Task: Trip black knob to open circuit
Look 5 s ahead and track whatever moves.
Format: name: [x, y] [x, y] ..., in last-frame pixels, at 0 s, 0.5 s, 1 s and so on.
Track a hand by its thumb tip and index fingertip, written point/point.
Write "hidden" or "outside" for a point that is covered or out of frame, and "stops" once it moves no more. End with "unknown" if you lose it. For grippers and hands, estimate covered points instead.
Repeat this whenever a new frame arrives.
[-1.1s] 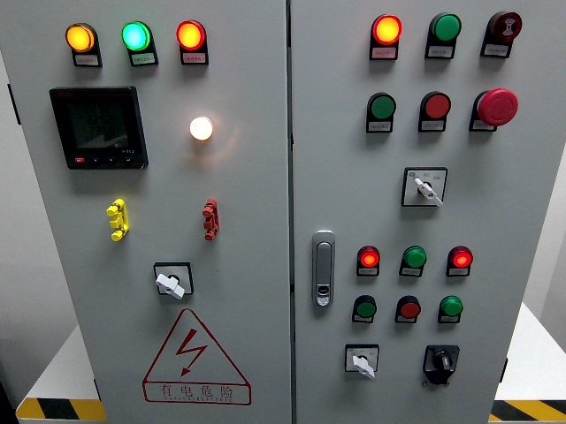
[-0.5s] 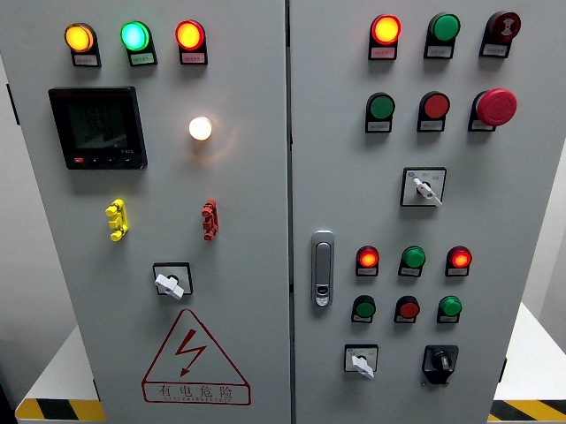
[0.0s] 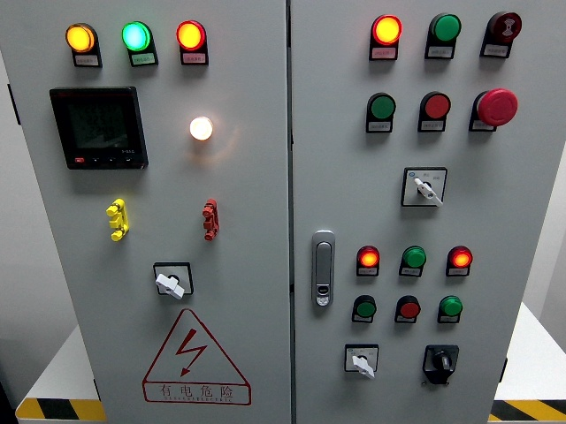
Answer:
right robot hand: outside outside outside outside outside outside outside outside [490, 422]/[491, 417] [474, 422]/[473, 408] [460, 419]/[458, 395]

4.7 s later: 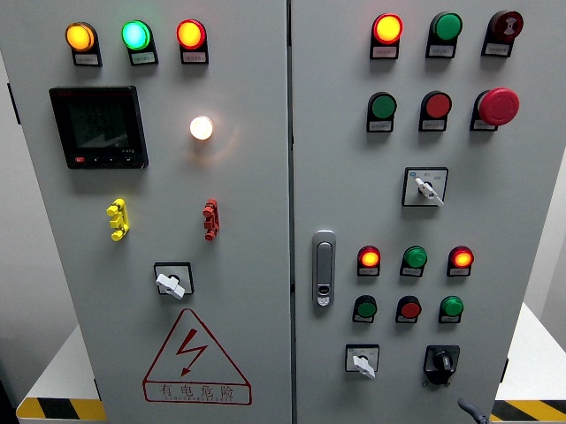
right robot hand: [463, 422]/[462, 403] [458, 416]/[455, 390] [450, 408]/[449, 379] [446, 409]/[446, 379] [442, 408]/[444, 378] [439, 407]/[442, 378] [437, 407]/[440, 378] [434, 406]/[438, 377] [433, 406]/[436, 378] [438, 404]/[441, 377] [444, 404]/[447, 376]

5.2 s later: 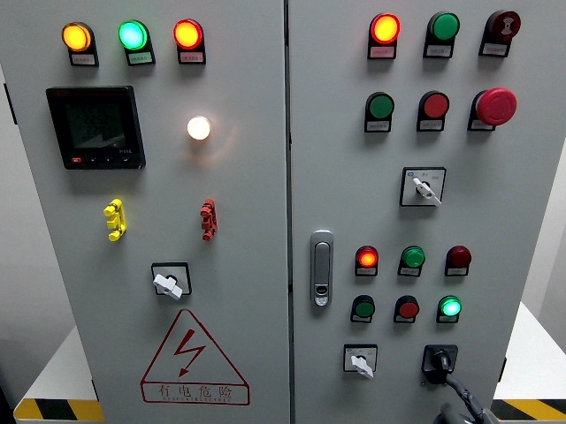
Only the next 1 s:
right robot hand: [447, 407]/[447, 378] [459, 422]/[457, 399] outside

